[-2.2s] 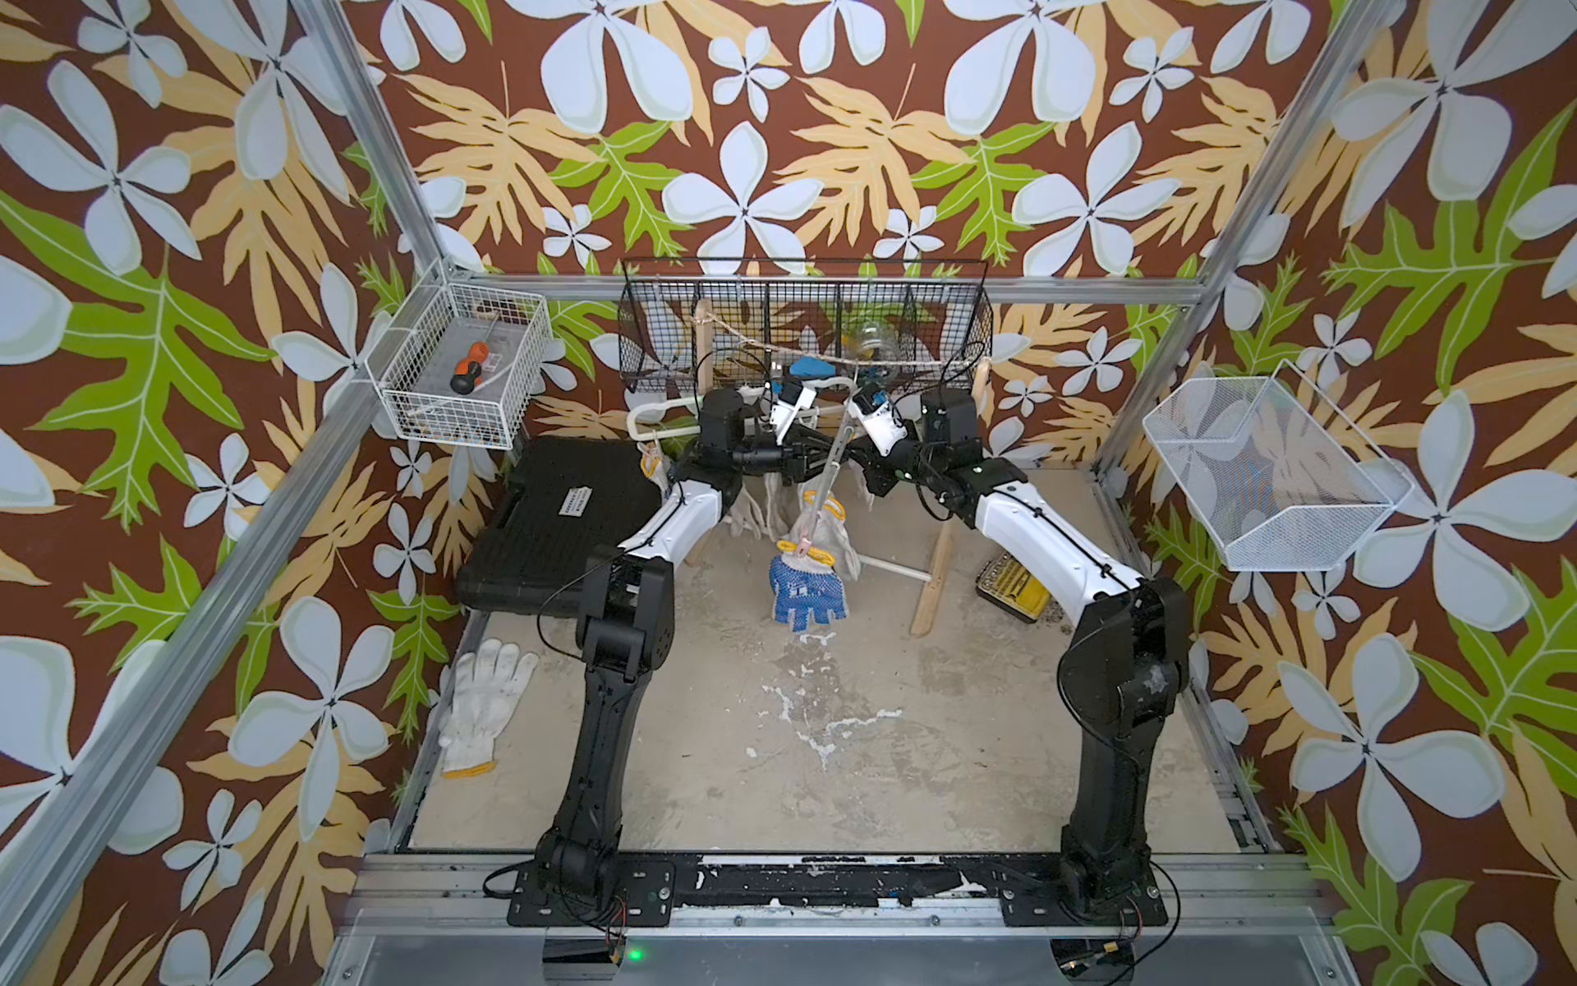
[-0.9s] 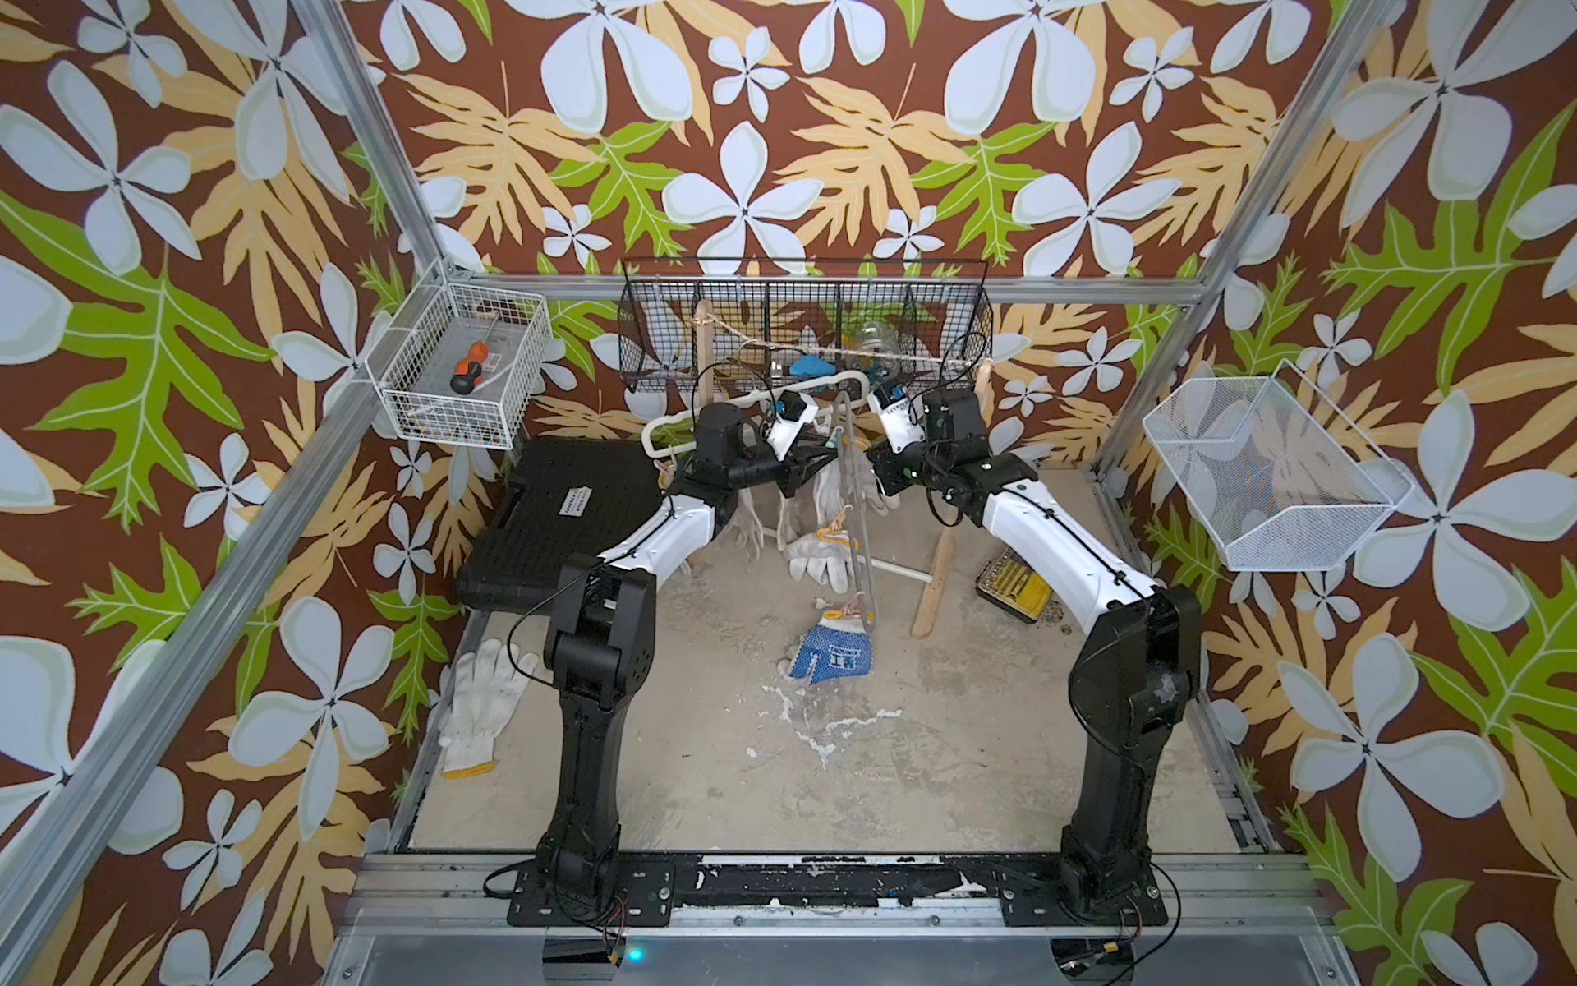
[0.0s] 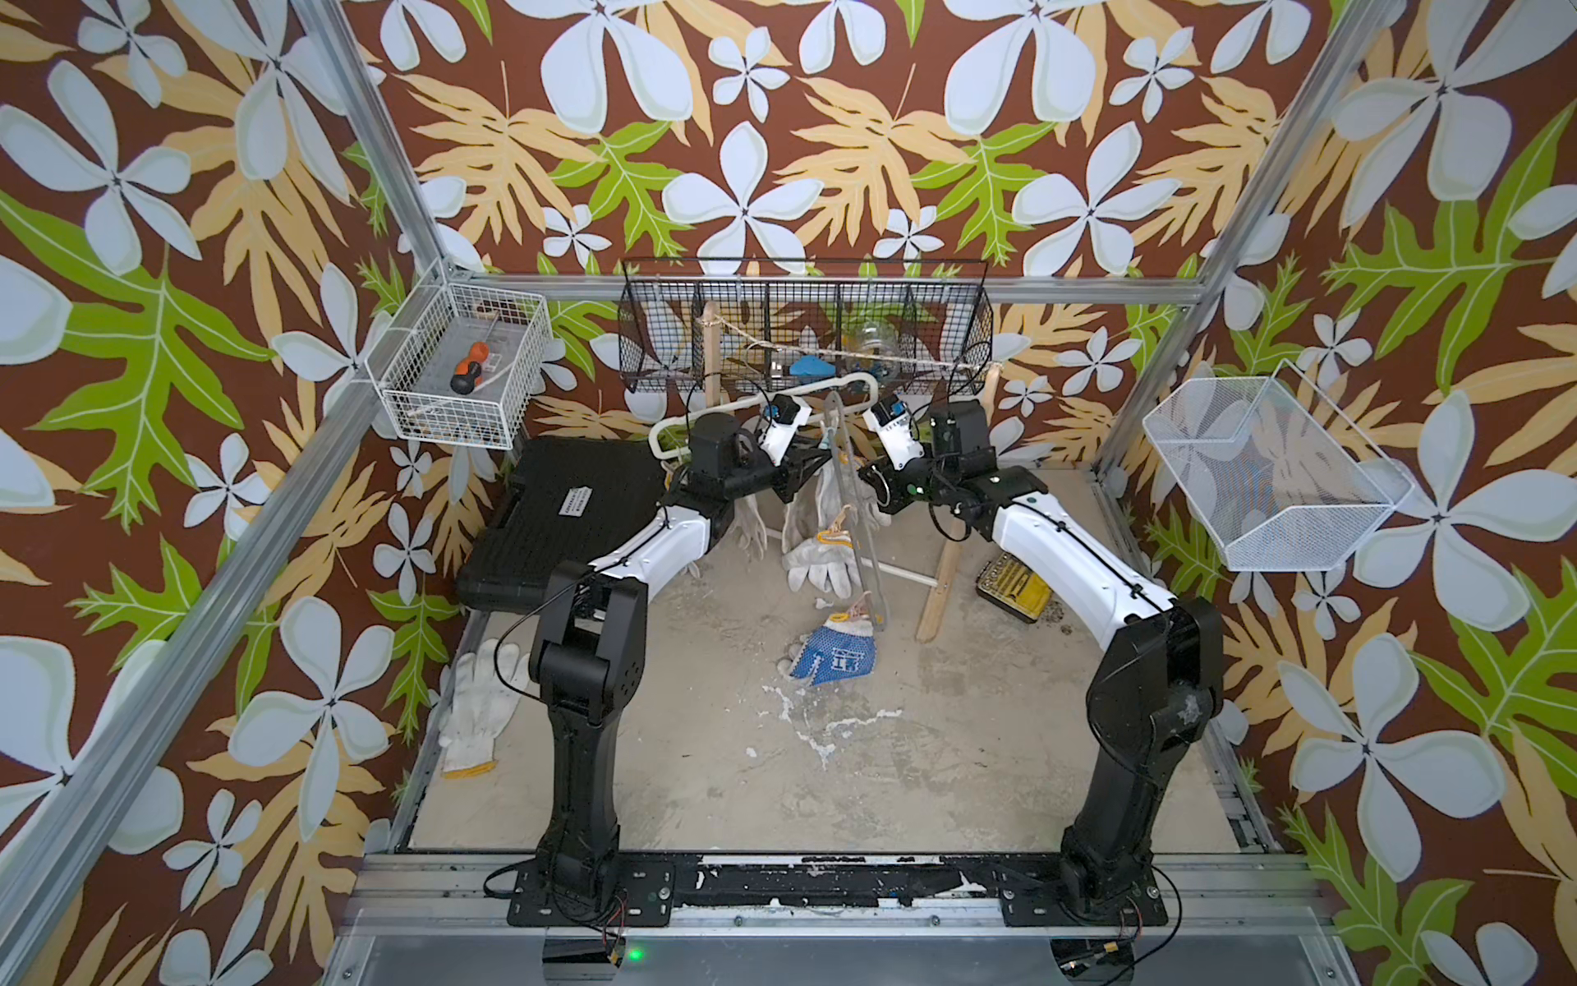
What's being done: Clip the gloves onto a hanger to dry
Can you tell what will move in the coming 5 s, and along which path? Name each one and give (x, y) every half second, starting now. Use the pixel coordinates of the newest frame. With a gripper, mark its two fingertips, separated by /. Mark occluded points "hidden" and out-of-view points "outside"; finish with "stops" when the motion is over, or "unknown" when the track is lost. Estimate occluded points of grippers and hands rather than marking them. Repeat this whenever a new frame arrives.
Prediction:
robot's right gripper: (862, 472)/(862, 472) (859, 494)/(860, 493) (844, 501)/(845, 500) (839, 503)/(839, 503) (840, 500)/(841, 499) (836, 498)/(836, 498) (837, 498)/(837, 497) (839, 500)/(842, 497) (844, 494)/(844, 493) stops

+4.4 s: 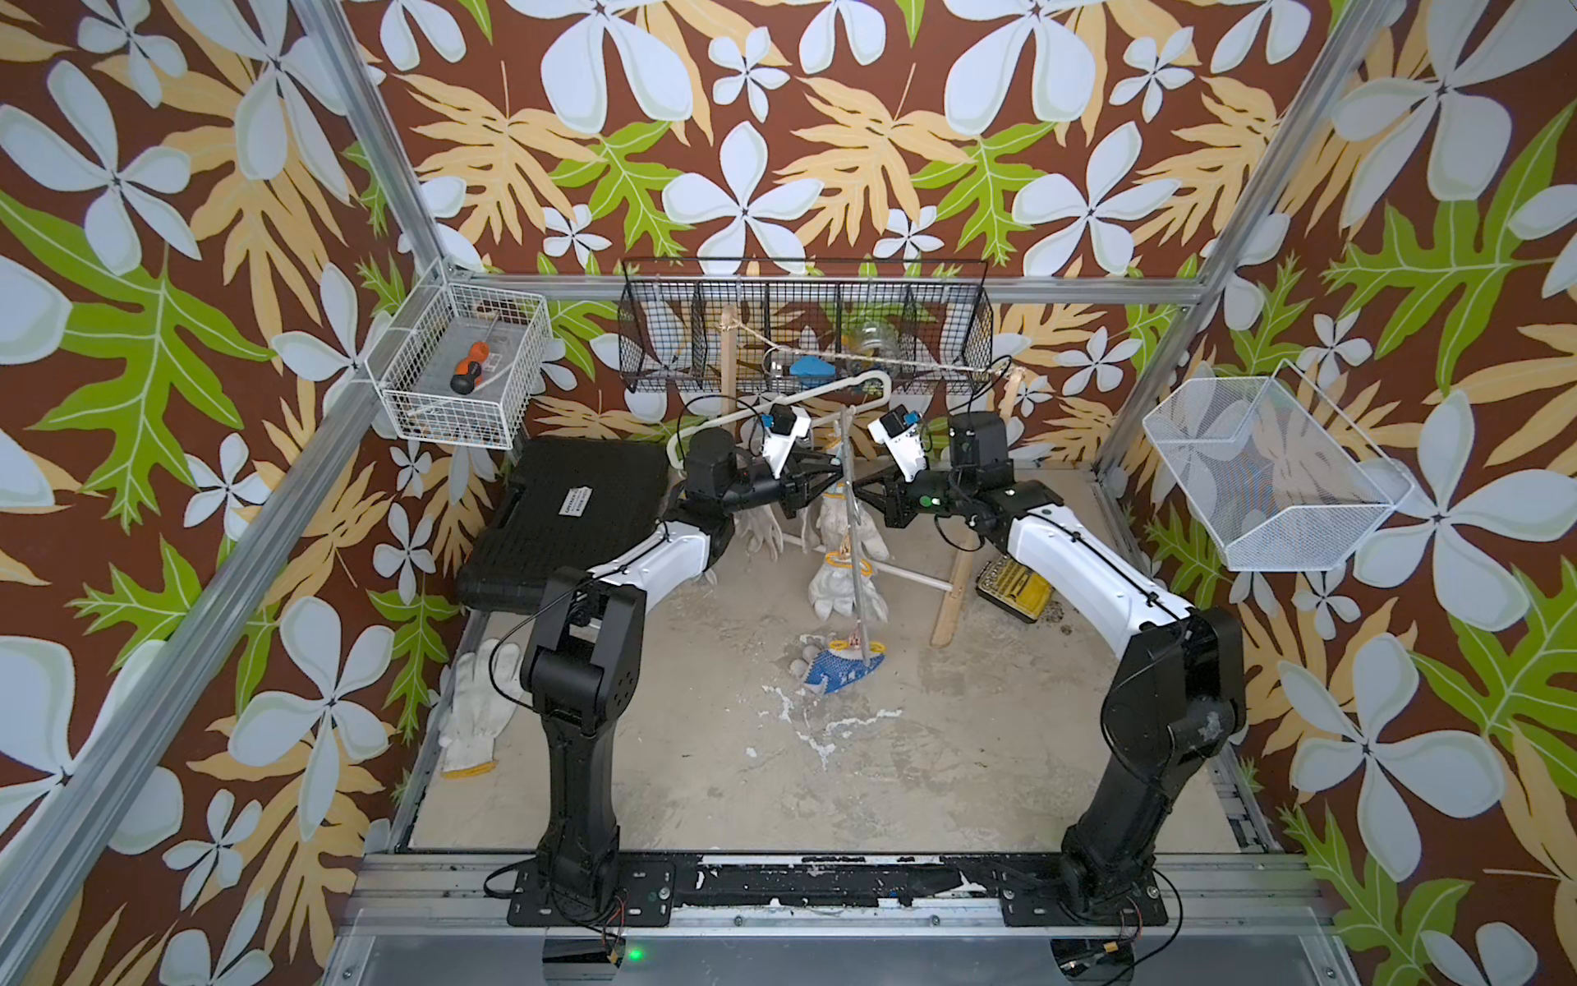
off-white work glove: (843, 525) (844, 524) (845, 523) (848, 519) (851, 516) (853, 512) (853, 510) (853, 510) (853, 510) (857, 508) (857, 493)

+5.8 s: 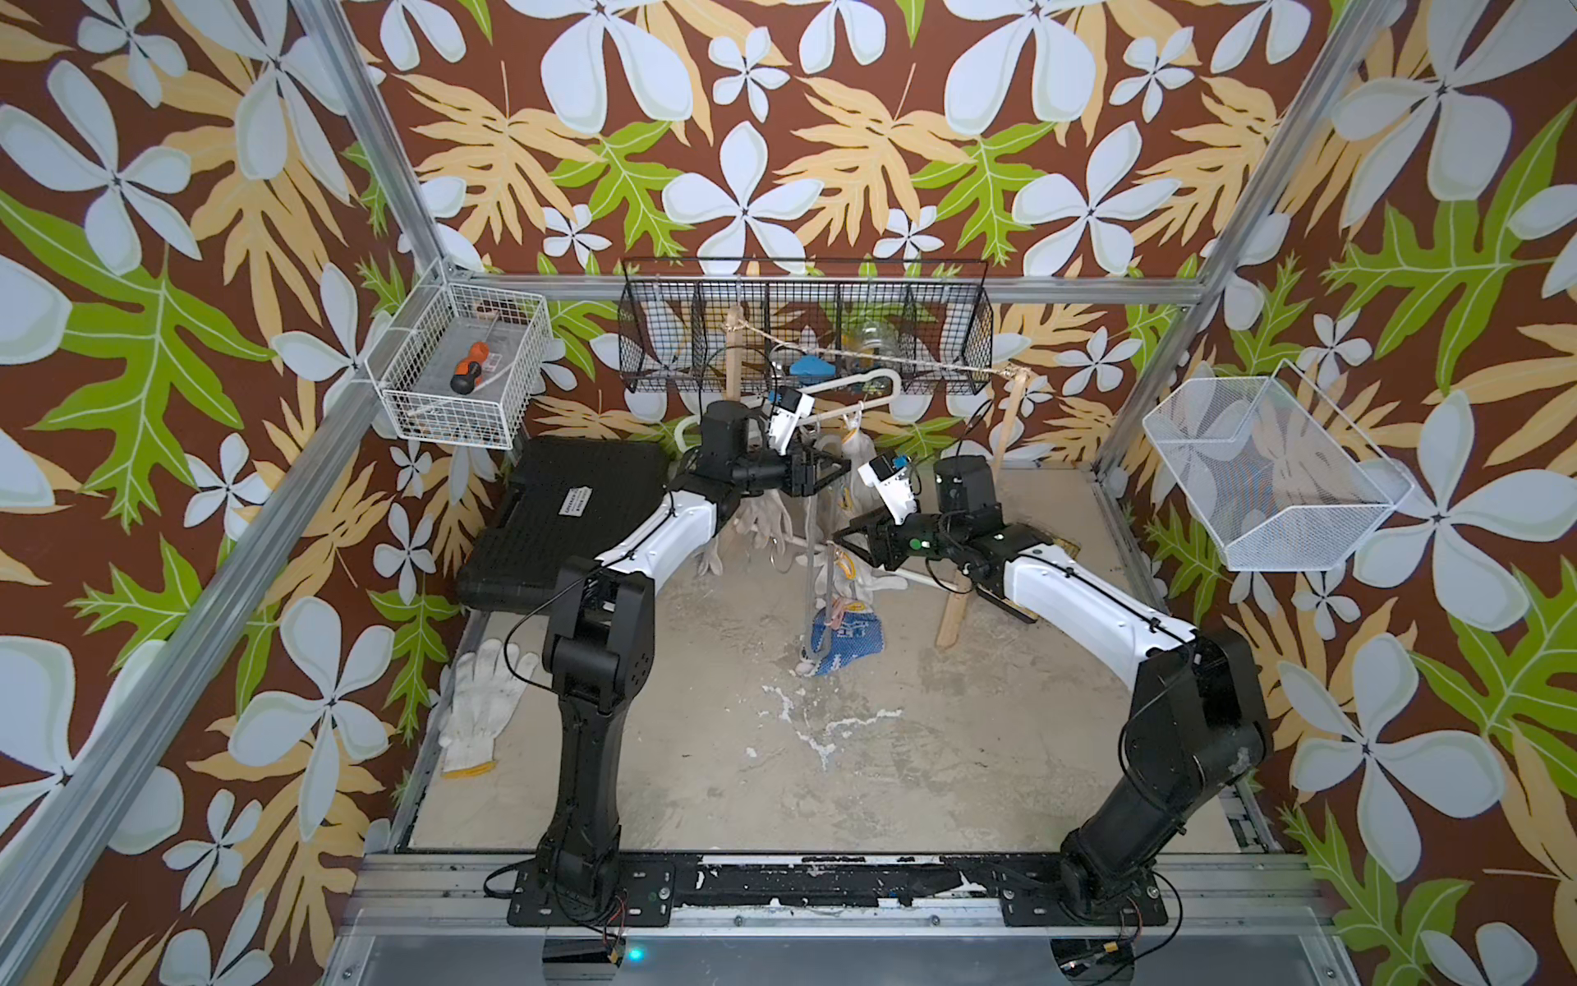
grey clip hanger: (816, 540) (814, 542) (811, 544) (811, 547) (811, 550) (814, 554) (823, 553) (862, 527) (884, 476) (887, 447) (887, 435)
blue dotted work glove: (845, 638) (843, 640) (848, 648) (846, 656) (842, 660) (838, 664) (840, 664) (847, 659) (841, 604) (839, 558) (840, 536)
white glove with yellow cuff: (850, 574) (852, 576) (854, 582) (851, 588) (845, 591) (839, 592) (822, 588) (843, 578) (862, 533) (875, 502) (884, 489)
off-white work glove: (857, 468) (858, 463) (857, 465) (859, 471) (862, 475) (862, 479) (859, 481) (867, 484) (890, 464) (907, 450) (917, 445)
robot's left gripper: (835, 458)/(850, 464) (832, 467)/(836, 467) (828, 472)/(830, 472) (822, 472)/(824, 471) (815, 475)/(818, 474) (814, 474)/(817, 473) (813, 466)/(833, 463) (796, 467)/(835, 462) (774, 464)/(817, 468) stops
robot's right gripper: (836, 537)/(851, 525) (840, 541)/(855, 529) (841, 560)/(856, 546) (798, 624)/(815, 607) (795, 614)/(810, 607) (800, 616)/(804, 614) (804, 608)/(808, 607) (844, 593)/(848, 593) (863, 498)/(866, 500) (868, 439)/(869, 444) (876, 425)/(876, 430)

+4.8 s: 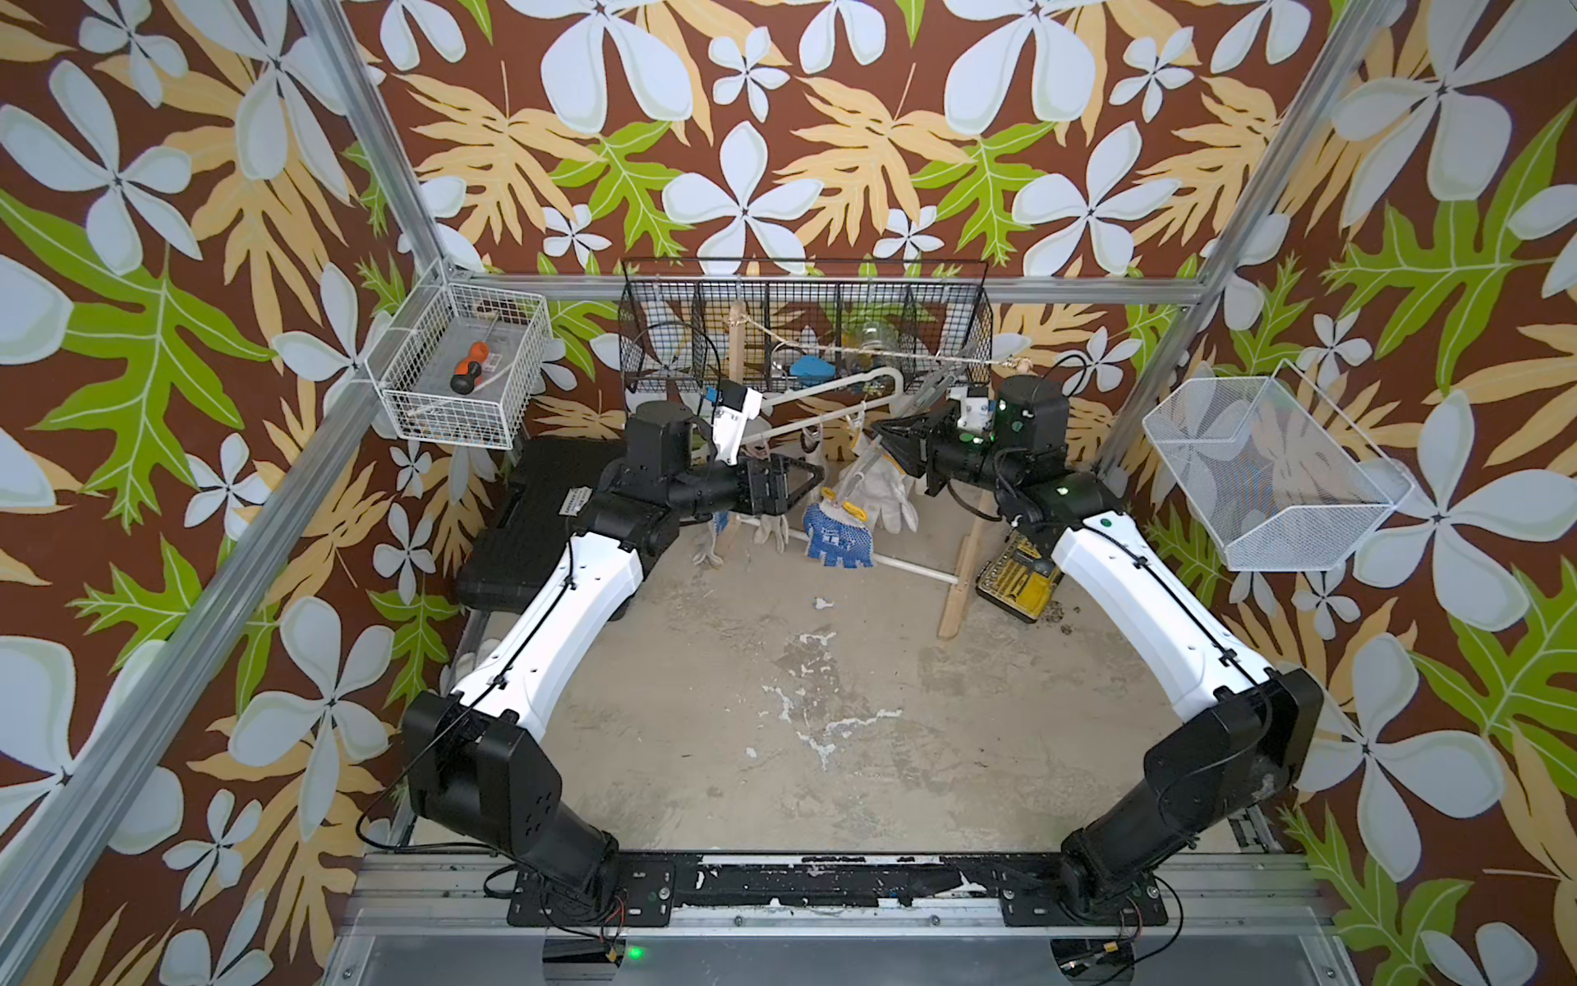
blue dotted work glove: (840, 535) (838, 542) (832, 539) (821, 528) (817, 528) (832, 561) (838, 569) (838, 579) (838, 590) (830, 577) (825, 563)
off-white work glove: (917, 444) (920, 450) (924, 451) (928, 447) (933, 445) (942, 454) (943, 465) (940, 471) (937, 477) (929, 462) (922, 451)
robot's left gripper: (779, 469)/(820, 473) (779, 474)/(821, 477) (780, 478)/(821, 480) (784, 476)/(824, 477) (788, 472)/(828, 474) (840, 497)/(890, 546) (851, 511)/(896, 567) (872, 531)/(874, 534) (869, 522)/(872, 526) (840, 498)/(845, 501) (852, 457)/(857, 460)
robot's right gripper: (876, 425)/(876, 430) (878, 447)/(879, 452) (885, 442)/(886, 448) (898, 445)/(898, 450) (912, 460)/(913, 463) (904, 487)/(906, 490) (902, 496)/(904, 499) (902, 492)/(903, 495) (896, 478)/(904, 495) (933, 447)/(945, 475) (997, 458)/(1014, 490)

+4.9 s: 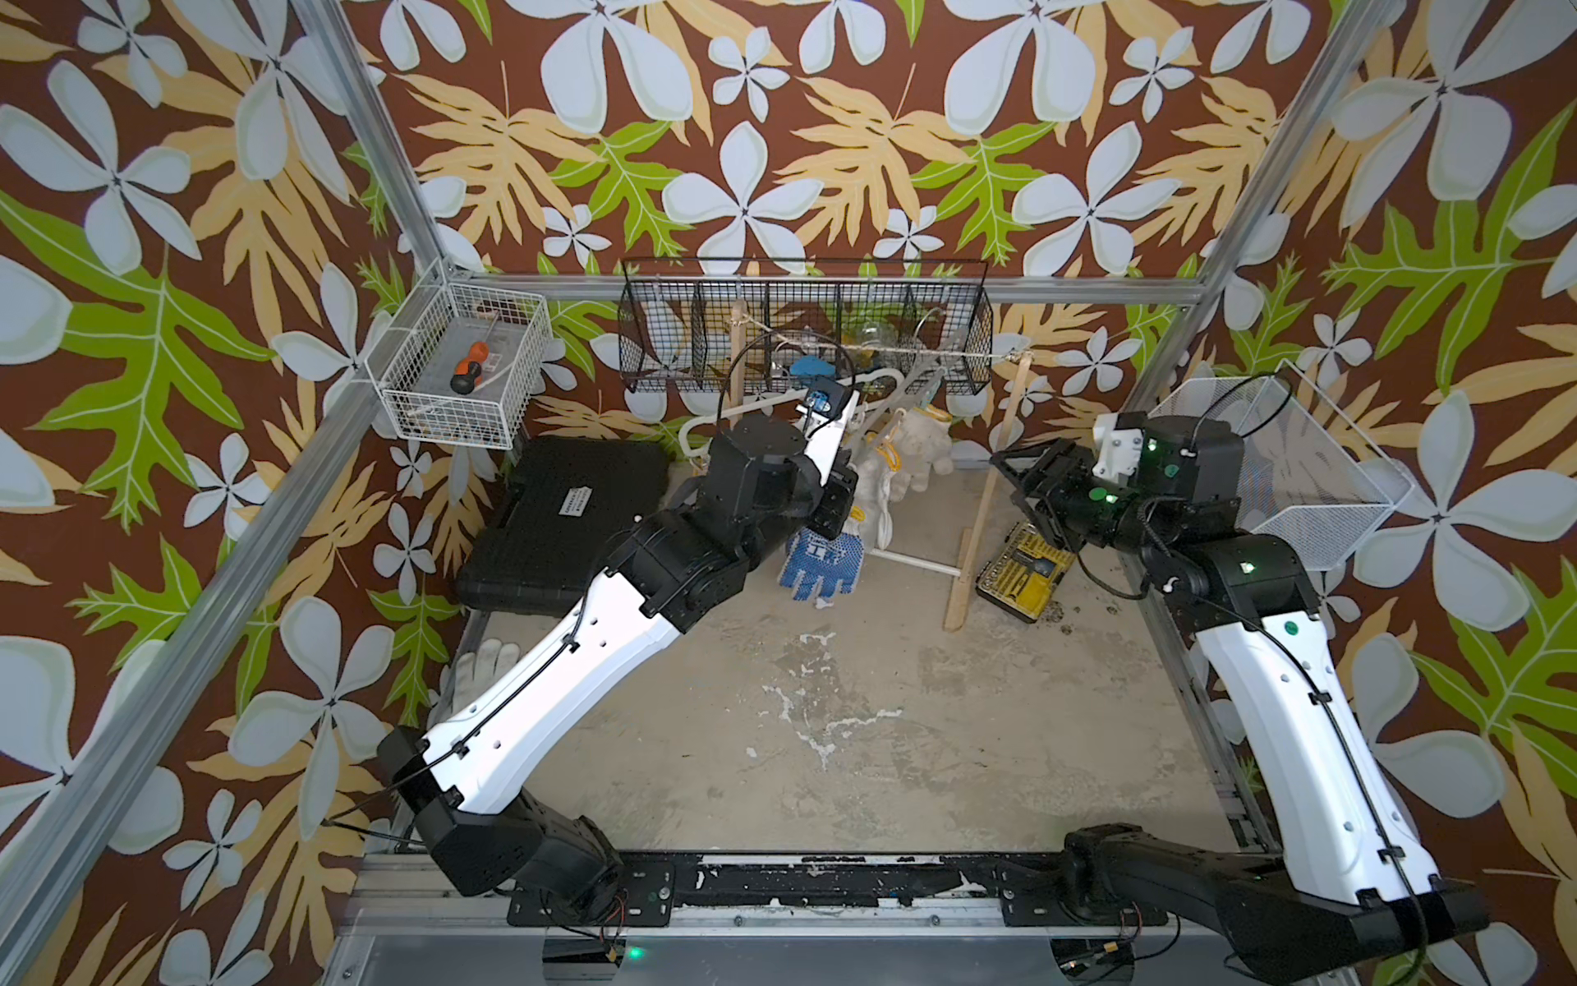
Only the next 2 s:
white glove with yellow cuff: (875, 495) (883, 508) (890, 520) stops
off-white work glove: (922, 446) (926, 469) (930, 491) (957, 488) (967, 499)
robot's left gripper: (843, 456)/(848, 459) (861, 464)/(866, 466) (852, 487)/(862, 492) (799, 466)/(870, 497) (648, 554)/(714, 567)
robot's right gripper: (995, 457)/(1013, 491) (992, 462)/(1010, 495) (984, 471)/(1003, 503) (973, 499)/(1002, 520) (981, 598)/(1037, 595)

